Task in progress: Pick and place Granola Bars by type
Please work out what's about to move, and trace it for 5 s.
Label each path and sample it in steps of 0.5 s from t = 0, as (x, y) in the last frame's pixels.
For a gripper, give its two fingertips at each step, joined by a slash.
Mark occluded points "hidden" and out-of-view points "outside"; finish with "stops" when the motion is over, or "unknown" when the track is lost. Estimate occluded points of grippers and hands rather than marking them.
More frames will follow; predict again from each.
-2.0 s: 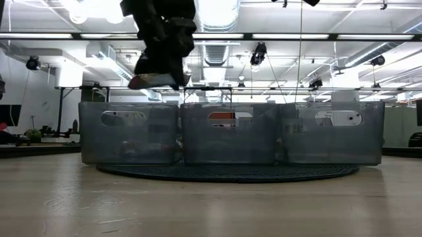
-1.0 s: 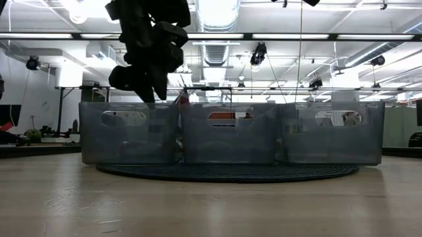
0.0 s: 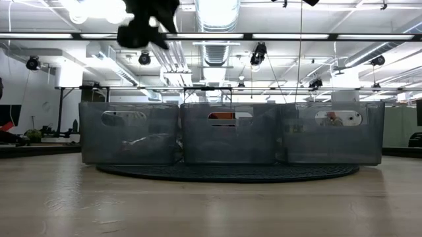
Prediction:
robot's left gripper: (167, 45)/(173, 33) (158, 5)/outside (153, 2)/outside (147, 2)/outside (146, 3)/outside stops
robot's right gripper: outside outside (269, 7)/(269, 7) (264, 16)/(268, 23) (259, 17)/(263, 25) (259, 40)/(260, 48) (257, 67)/(253, 72) (261, 90)/(253, 90) (262, 120)/(253, 120) (266, 139)/(256, 139) (267, 142)/(257, 143)

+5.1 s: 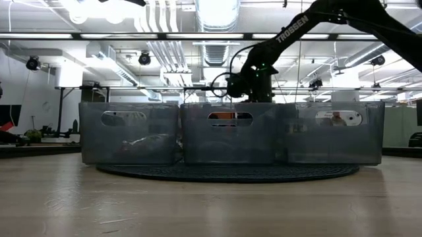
blue and red granola bar: hidden hidden hidden (239, 108) (201, 43) (168, 47) (153, 50) (149, 68) (131, 141) (132, 147) (132, 153)
robot's left gripper: (145, 5)/outside (145, 5)/outside (145, 5)/outside (145, 5)/outside (144, 3)/outside outside outside outside outside outside outside
robot's right gripper: (269, 145)/(259, 145) (268, 154)/(262, 153) (269, 147)/(268, 147) (244, 103)/(244, 103) (198, 45)/(198, 46) (161, 43)/(160, 44) (155, 61)/(155, 62) (154, 58)/(154, 60) (149, 48)/(150, 58) (157, 31)/(159, 46) outside/(217, 2)

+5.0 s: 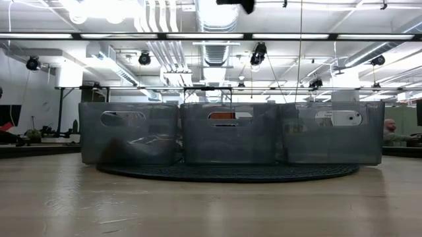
robot's left gripper: outside outside (178, 6)/(179, 1) (198, 46)/(201, 41) (194, 76)/(199, 74) (206, 102)/(212, 99) (211, 118)/(218, 114) (206, 125)/(213, 121) (203, 126)/(216, 119) (204, 130)/(216, 122) (216, 125)/(224, 119)
robot's right gripper: outside/(217, 2) outside outside outside outside (278, 1)/(278, 1) (282, 1)/(282, 1) stops

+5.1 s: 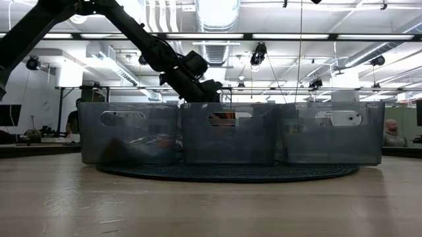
robot's left gripper: (218, 124)/(225, 117) (209, 130)/(213, 129) (208, 130)/(213, 129) (212, 135)/(214, 136) (213, 133)/(216, 134) (209, 143)/(213, 145) (208, 142)/(212, 145) (213, 136)/(215, 140) (217, 135)/(218, 140) (217, 140)/(217, 144) (220, 135)/(222, 139)

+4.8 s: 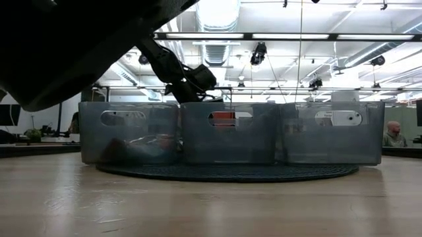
robot's left gripper: (217, 140)/(218, 143) (220, 137)/(221, 139) (213, 142)/(215, 145) (211, 142)/(212, 144) (220, 132)/(223, 132) (234, 113)/(238, 112) (225, 126)/(229, 126) (208, 130)/(212, 128) (203, 140)/(208, 137) (208, 147)/(213, 143) (209, 144)/(215, 141)

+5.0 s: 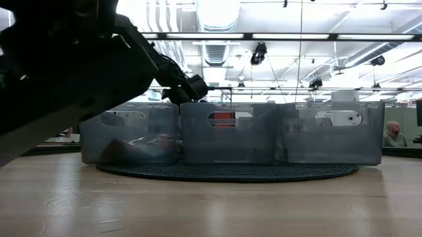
robot's left gripper: (209, 144)/(215, 141) (214, 146)/(220, 141) (215, 145)/(221, 139) (219, 139)/(224, 133) (224, 132)/(228, 125) (232, 126)/(236, 118) (233, 120)/(236, 112) (219, 134)/(224, 130) (222, 115)/(226, 109) (214, 44)/(217, 37) (193, 34)/(196, 26)
robot's right gripper: outside outside outside outside outside outside outside outside outside (268, 13)/(269, 17) (250, 58)/(256, 64)

